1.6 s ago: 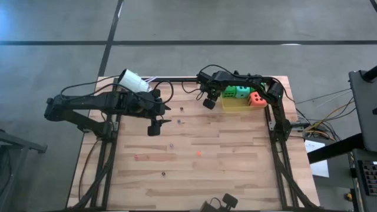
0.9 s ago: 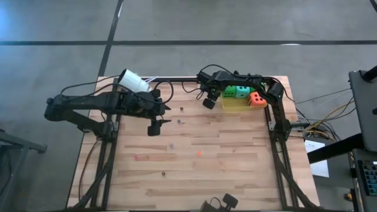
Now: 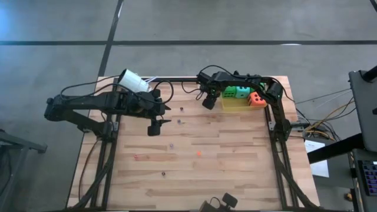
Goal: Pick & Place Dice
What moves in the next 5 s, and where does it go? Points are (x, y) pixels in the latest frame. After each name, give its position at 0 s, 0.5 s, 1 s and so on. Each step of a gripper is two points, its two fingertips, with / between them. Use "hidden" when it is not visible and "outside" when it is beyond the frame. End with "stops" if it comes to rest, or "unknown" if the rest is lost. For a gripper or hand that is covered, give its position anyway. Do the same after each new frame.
robot's left gripper: (170, 109)/(170, 120) (170, 109)/(170, 120) (170, 109)/(171, 120) (171, 109)/(171, 120) (171, 109)/(171, 120) (171, 109)/(171, 120) (171, 109)/(171, 120) (166, 114)/(167, 124) (168, 131)/(168, 141) (170, 139)/(170, 147) (172, 141)/(171, 150)
robot's right gripper: (212, 99)/(213, 97) (212, 99)/(213, 97) (212, 93)/(213, 91) (227, 93)/(228, 91) (241, 98)/(242, 97) (243, 98)/(245, 97) (243, 99)/(248, 97) (238, 97)/(242, 94) (231, 106)/(234, 101) (229, 112)/(231, 106) (229, 111)/(231, 106)

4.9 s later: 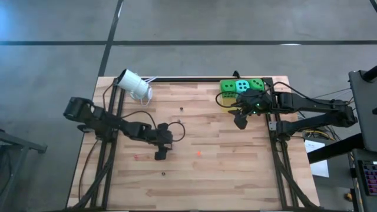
small pale purple die: (171, 145) (171, 145) (171, 145) (174, 144) (186, 139) (196, 134) hidden hidden (199, 134) stops
robot's left gripper: (172, 141)/(172, 150) (172, 142)/(172, 150) (172, 145)/(171, 148) (173, 144)/(172, 147) (187, 137)/(187, 139) (199, 132)/(199, 134) (202, 132)/(203, 135) (202, 131)/(203, 136) (195, 127)/(195, 134) (174, 122)/(176, 129) (167, 122)/(168, 129)
robot's right gripper: (229, 111)/(231, 106) (229, 112)/(231, 106) (229, 111)/(231, 107) (229, 111)/(231, 107) (229, 112)/(231, 107) (229, 113)/(231, 109) (230, 112)/(231, 108) (230, 112)/(231, 108) (227, 114)/(228, 110) (214, 120)/(214, 116) (203, 134)/(203, 134)

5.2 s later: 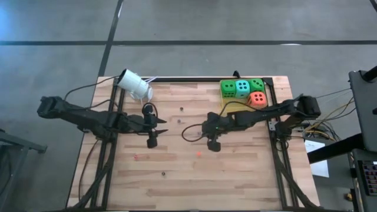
robot's right gripper: (202, 136)/(202, 135) (198, 140)/(198, 138) (197, 134)/(199, 130) (195, 137)/(198, 133) (195, 135)/(197, 131) (196, 134)/(198, 130) (196, 135)/(198, 132) (196, 134)/(197, 132) (200, 128)/(201, 127) (208, 117)/(209, 116) (225, 99)/(226, 98)

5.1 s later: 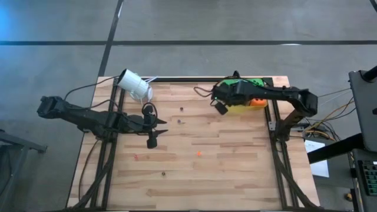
robot's right gripper: (229, 98)/(230, 97) (243, 98)/(245, 97) (243, 102)/(246, 100) (241, 103)/(247, 100) (242, 103)/(247, 99) (240, 105)/(244, 101) (240, 99)/(244, 95) (241, 98)/(243, 96) (236, 102)/(241, 98) (229, 94)/(235, 91) (231, 95)/(237, 92)

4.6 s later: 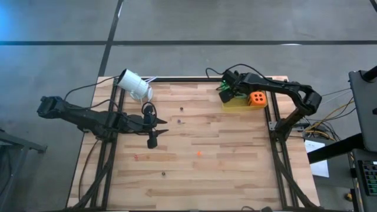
robot's right gripper: (231, 93)/(236, 90) (232, 97)/(237, 94) (231, 96)/(237, 93) (226, 101)/(231, 97) (214, 123)/(216, 117) (202, 147)/(201, 141) (196, 156)/(196, 151) stops

